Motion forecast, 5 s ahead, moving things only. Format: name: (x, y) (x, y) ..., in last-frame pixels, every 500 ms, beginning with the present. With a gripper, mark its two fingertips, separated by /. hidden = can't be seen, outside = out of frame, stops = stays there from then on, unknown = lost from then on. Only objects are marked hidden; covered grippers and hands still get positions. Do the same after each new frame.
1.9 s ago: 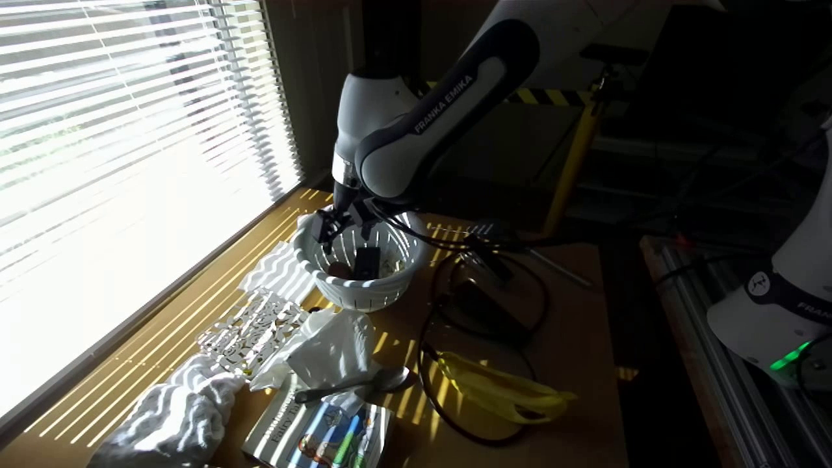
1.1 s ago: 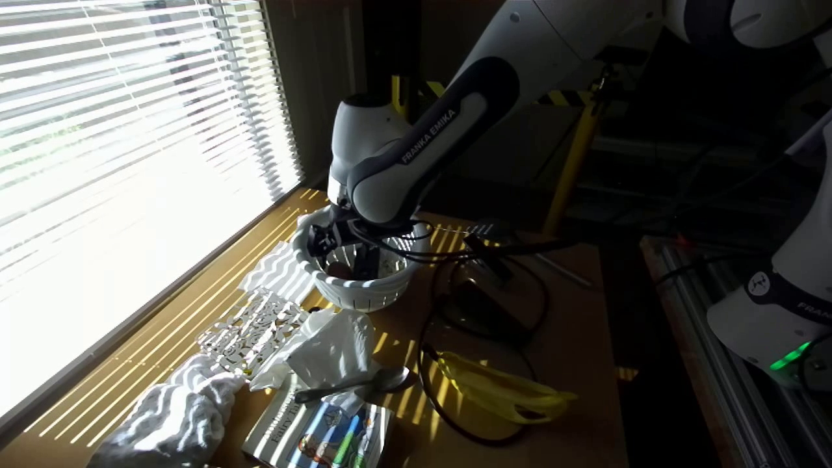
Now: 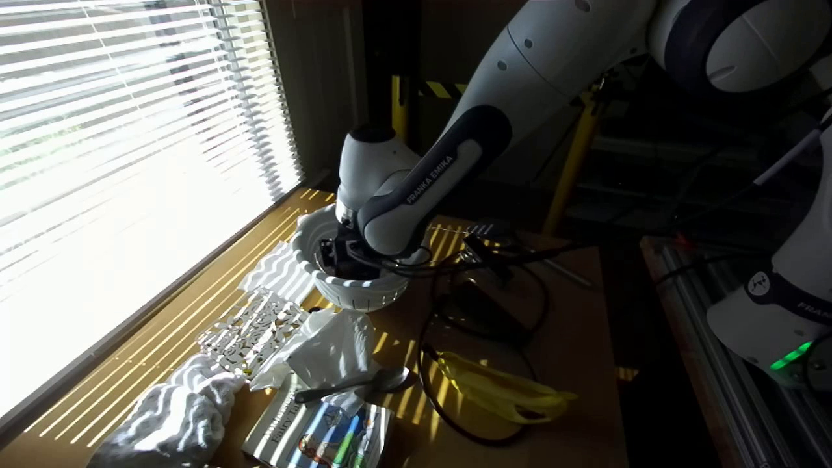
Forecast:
gripper: (364, 270)/(338, 273) (353, 271)/(347, 273) (349, 273)/(349, 273) (330, 273)/(330, 273) (333, 269)/(333, 269) (359, 266)/(351, 270) (384, 246)/(357, 257) (389, 240)/(355, 253) (387, 230)/(354, 241) (375, 222)/(340, 230) (387, 228)/(357, 234)

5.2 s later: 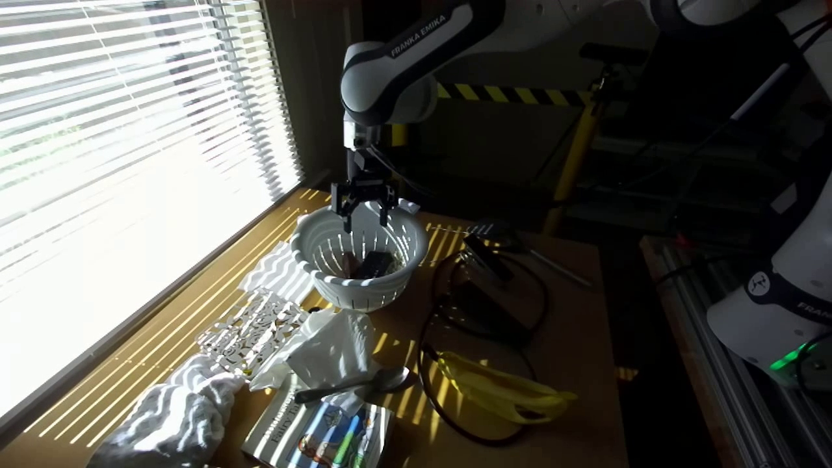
brown round disc: (351, 265) (351, 265) (351, 265) (351, 265) (349, 266) (348, 266) (347, 266) (347, 266) (345, 266) (334, 255) (307, 228)
gripper: (384, 225)/(351, 232) (378, 219)/(342, 226) (376, 212)/(340, 221) (376, 212)/(341, 220) (348, 247)/(311, 262) (351, 241)/(314, 256) (349, 240)/(312, 252) (364, 244)/(331, 257) (371, 263)/(349, 272) (360, 258)/(350, 262) (316, 236)/(305, 238)

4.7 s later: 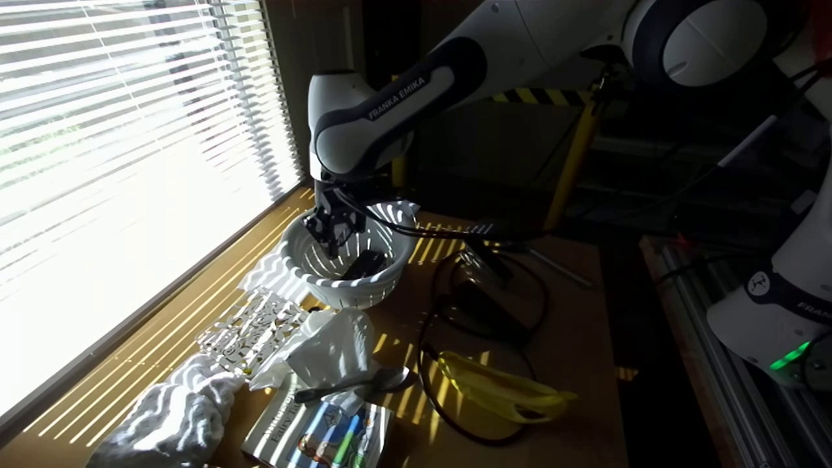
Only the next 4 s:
brown round disc: (329, 248) (288, 209) (324, 191) (392, 243) (455, 293) (466, 334) (468, 327) (470, 317) (467, 316)
gripper: (341, 250)/(331, 253) (305, 215)/(293, 216) (343, 197)/(334, 196) (414, 243)/(411, 243) (469, 292)/(472, 295) (475, 335)/(480, 343) (481, 303)/(485, 312) (486, 306)/(489, 315) (485, 317)/(488, 328)

